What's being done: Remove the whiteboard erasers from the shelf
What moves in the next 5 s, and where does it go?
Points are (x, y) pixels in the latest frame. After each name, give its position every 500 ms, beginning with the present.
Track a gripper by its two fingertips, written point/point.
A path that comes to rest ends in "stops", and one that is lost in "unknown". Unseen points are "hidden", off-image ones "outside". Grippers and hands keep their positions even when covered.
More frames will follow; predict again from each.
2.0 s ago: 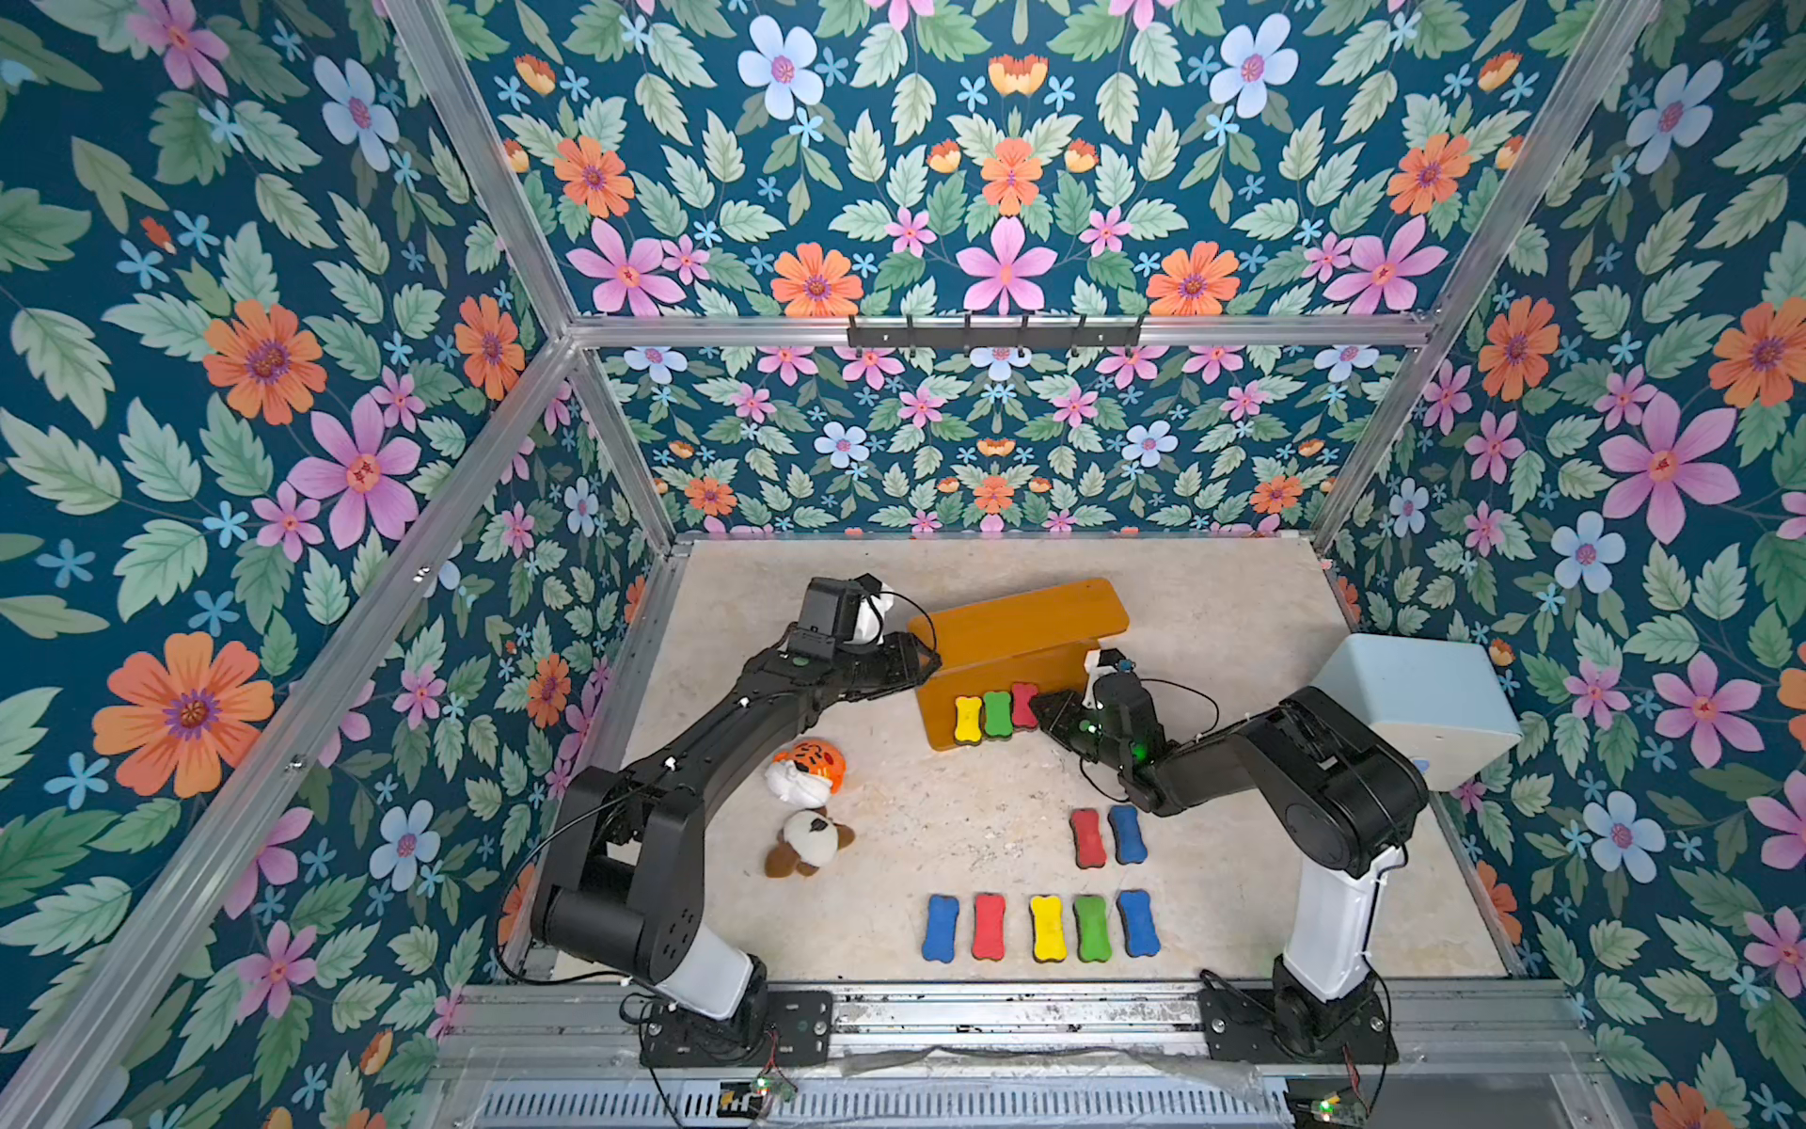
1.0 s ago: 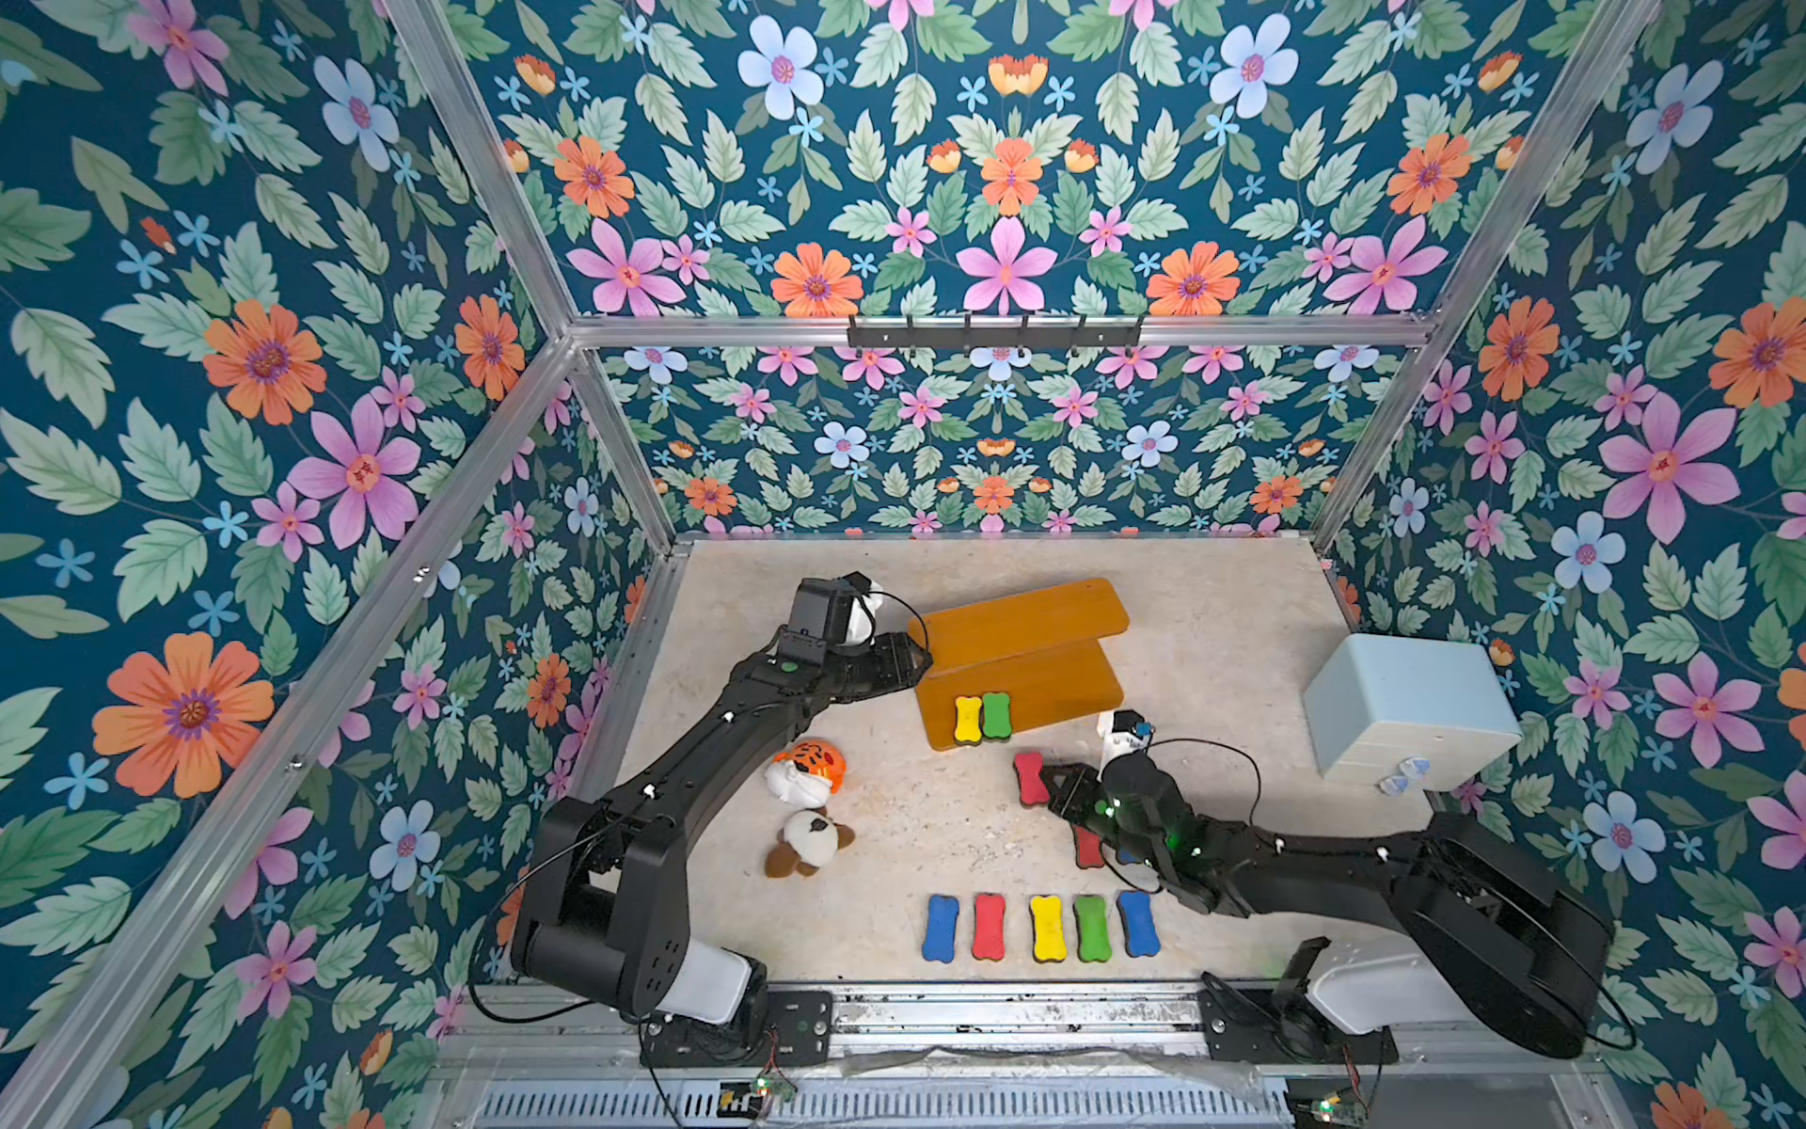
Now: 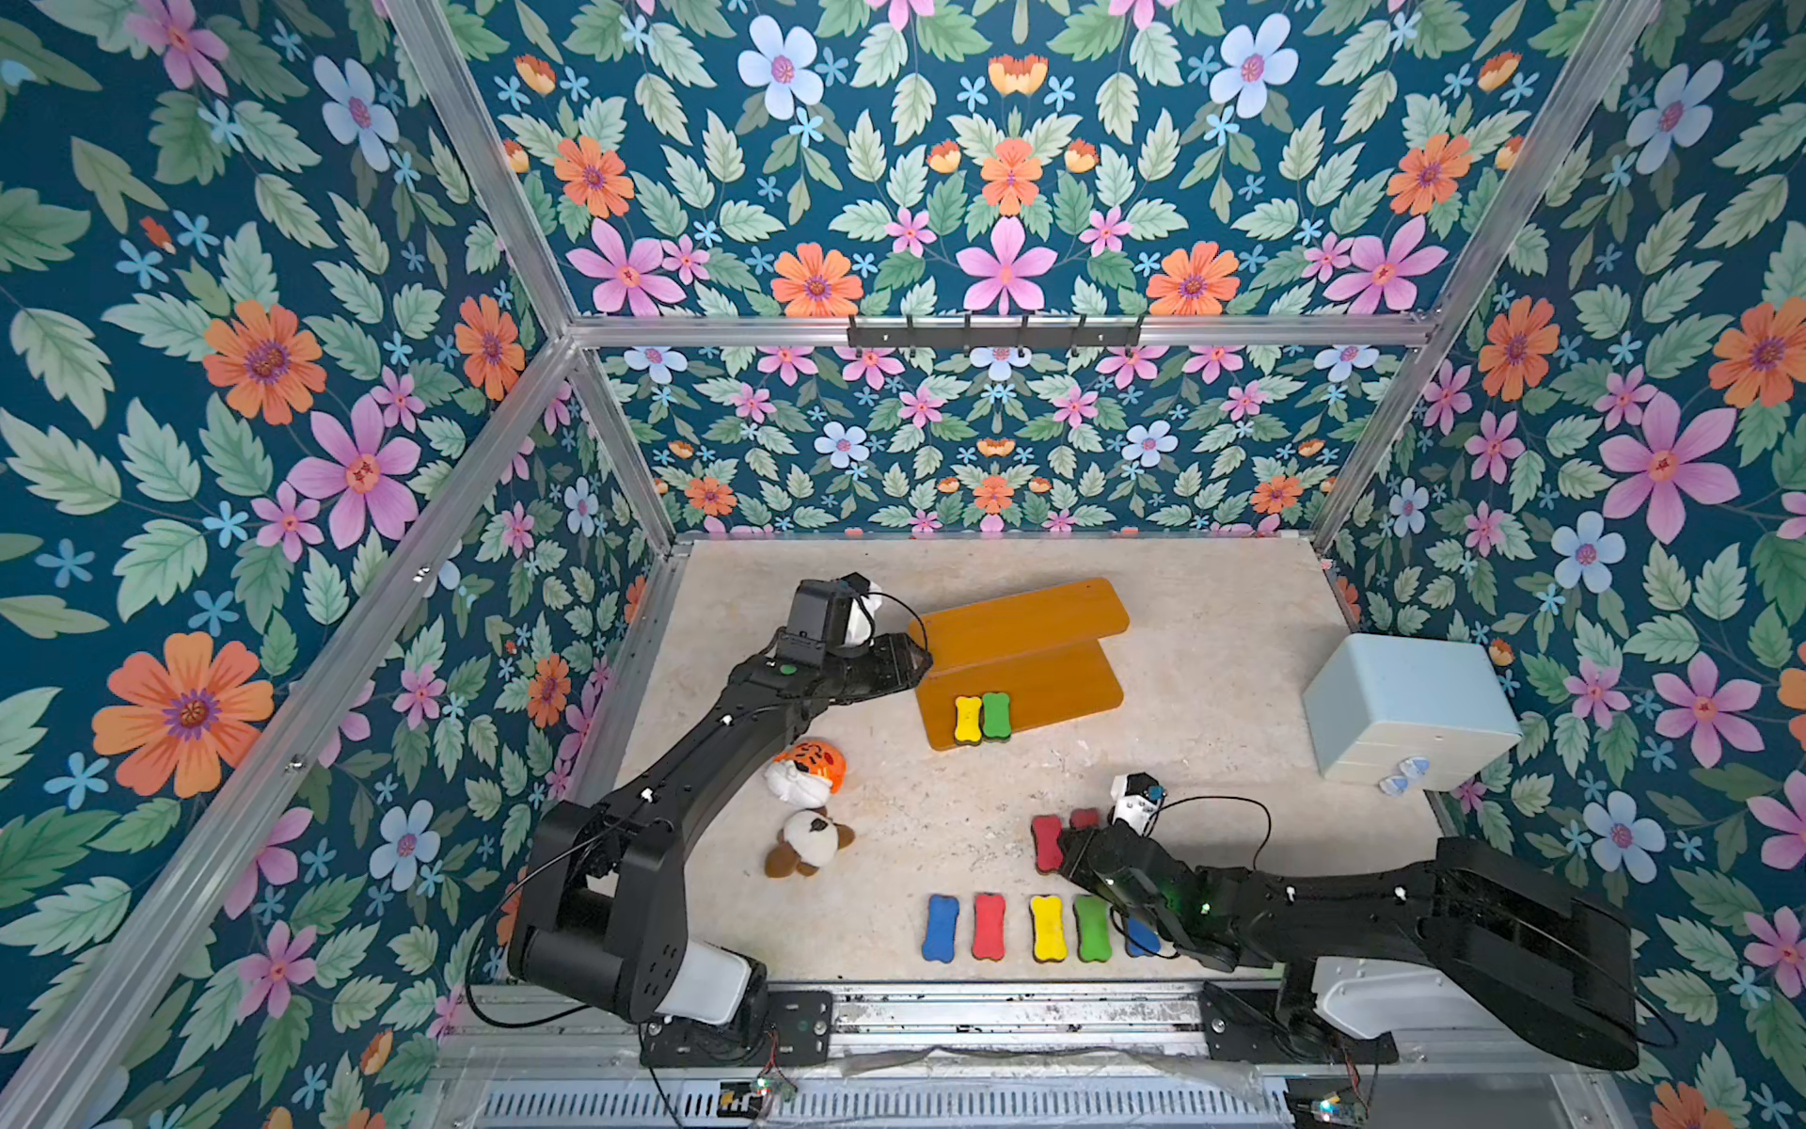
green eraser: (996, 714) (996, 714) (996, 714) (996, 714) (996, 714) (996, 714) (996, 714) (996, 714) (1001, 714) (996, 763) (991, 815)
right gripper: (1053, 847)/(1061, 833) (1050, 849)/(1058, 828) (1045, 822)/(1054, 804) (1037, 759)/(1048, 745) (1015, 732)/(1029, 715) (1003, 721)/(1018, 704) (997, 720)/(1011, 703) (998, 720)/(1008, 705) (1008, 720)/(1014, 706) (1005, 771)/(1012, 756) (999, 823)/(1008, 809)

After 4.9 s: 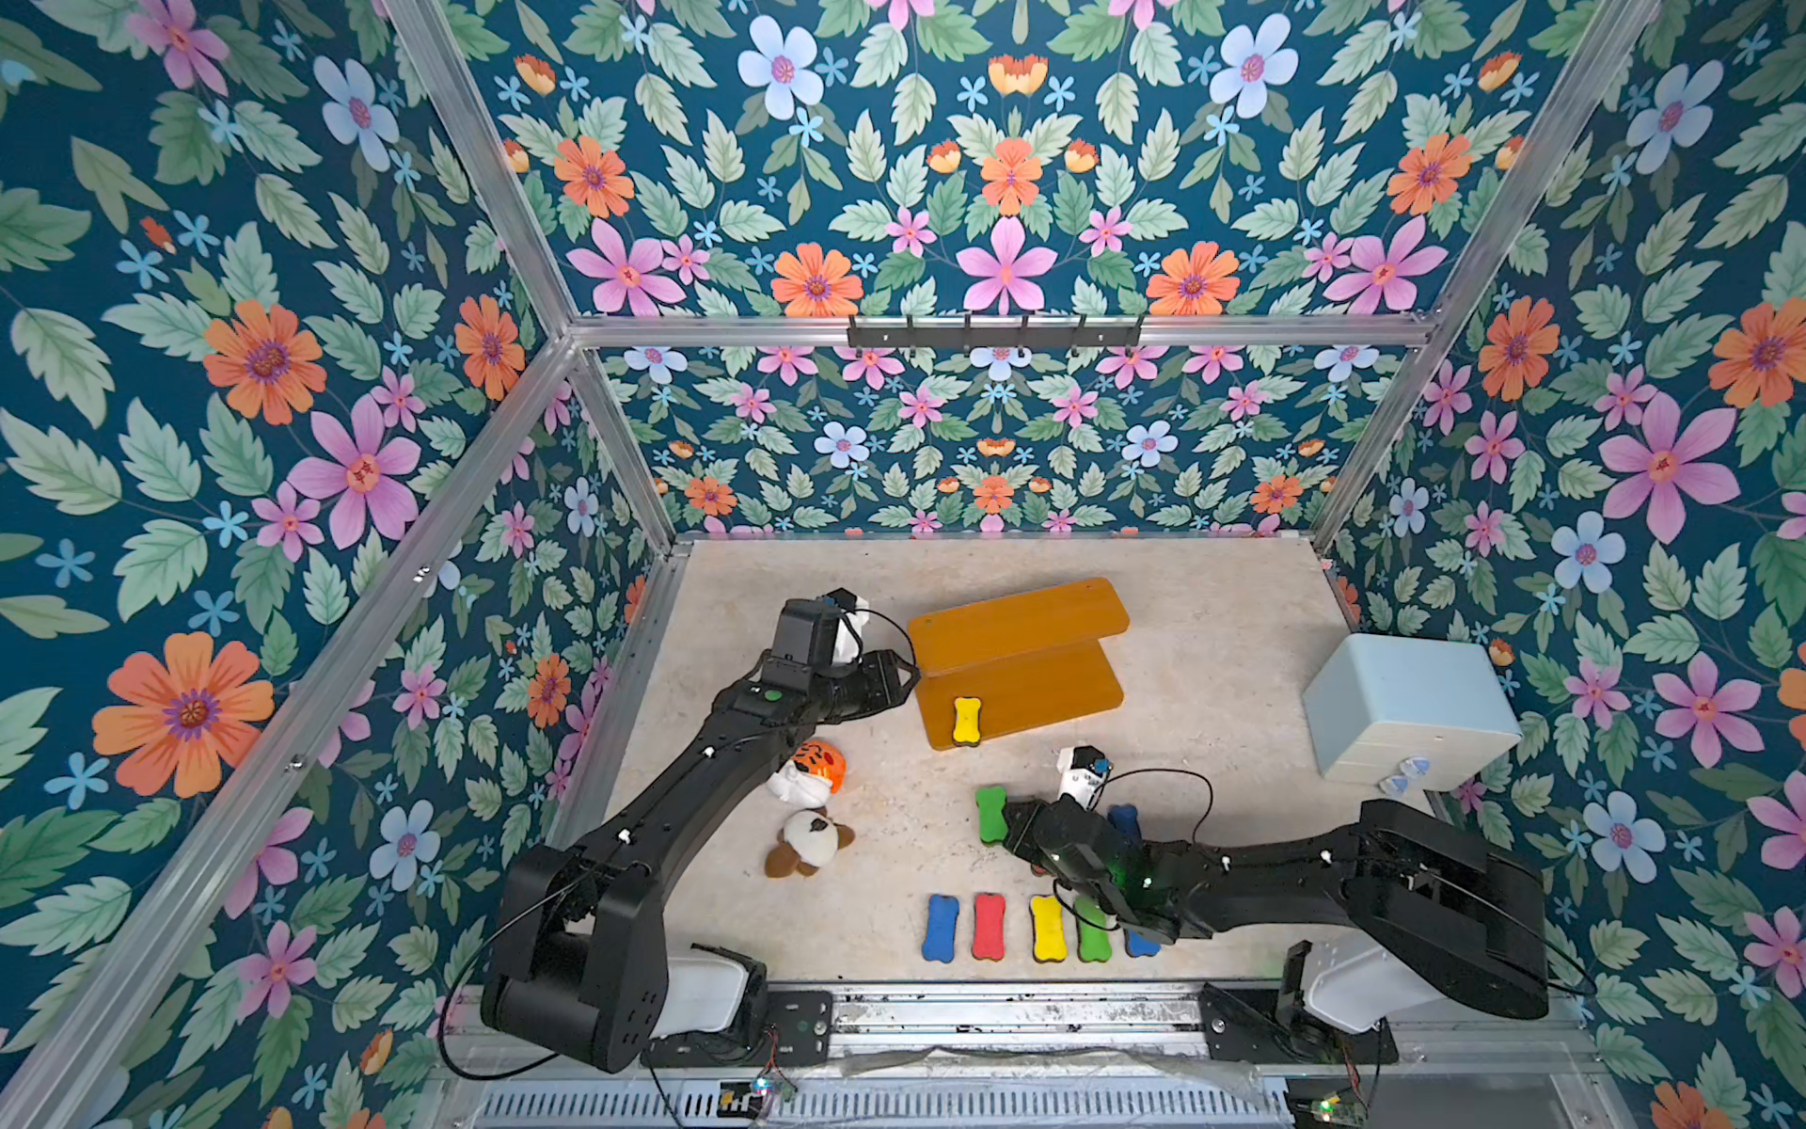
yellow eraser: (968, 720) (968, 720) (968, 720) (968, 720) (968, 720) (968, 720) (968, 720) (967, 722) (964, 725) (962, 728) (953, 788)
right gripper: (999, 821)/(1007, 807) (1000, 830)/(1009, 814) (1001, 838)/(1010, 821) (1002, 816)/(1012, 799) (991, 773)/(1003, 756) (975, 738)/(989, 721) (968, 731)/(982, 716) (966, 730)/(979, 715) (967, 732)/(977, 718) (968, 734)/(976, 720) (957, 797)/(966, 781)

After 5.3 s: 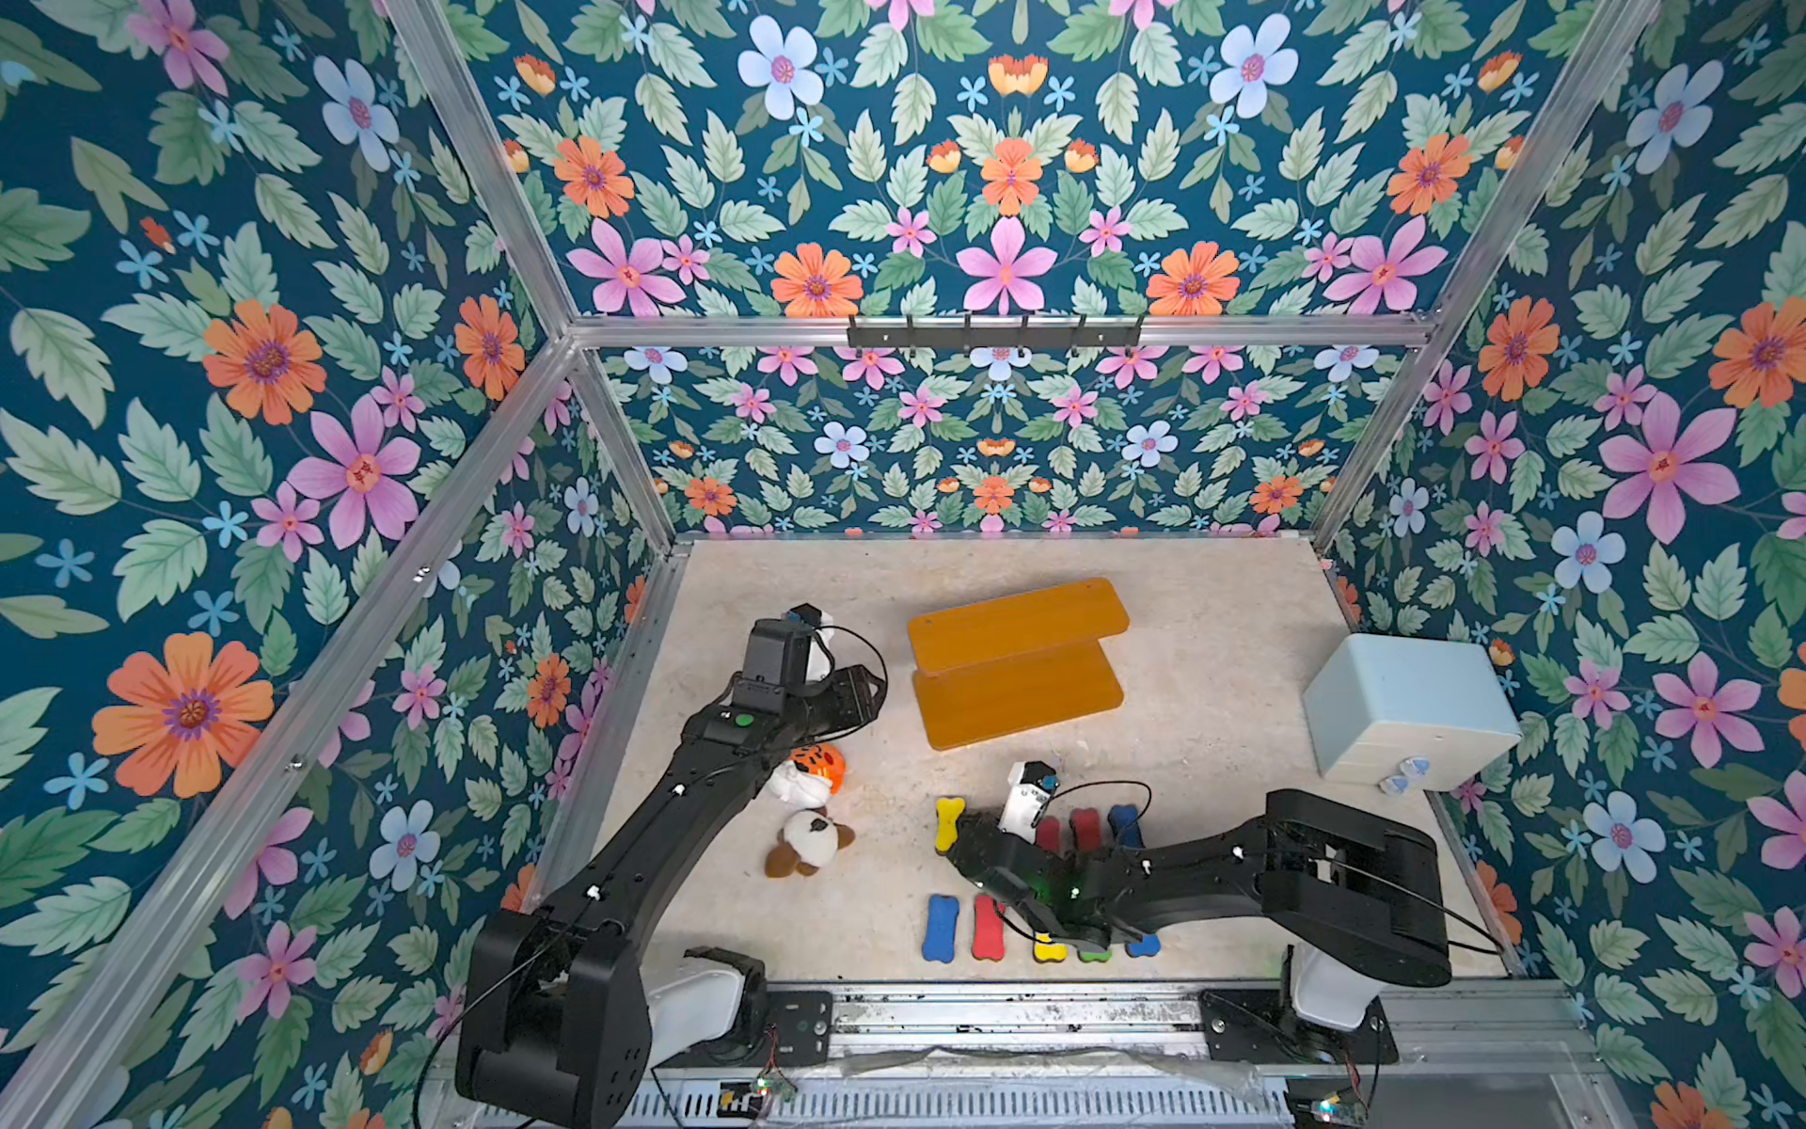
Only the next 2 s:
left gripper: (886, 692)/(878, 680) (886, 689)/(878, 677) (883, 683)/(875, 672) (827, 717)/(818, 703) (796, 706)/(790, 692)
right gripper: (951, 835)/(959, 819) (945, 847)/(954, 830) (934, 810)/(945, 793) (1160, 787)/(1179, 720) (1213, 759)/(1239, 700)

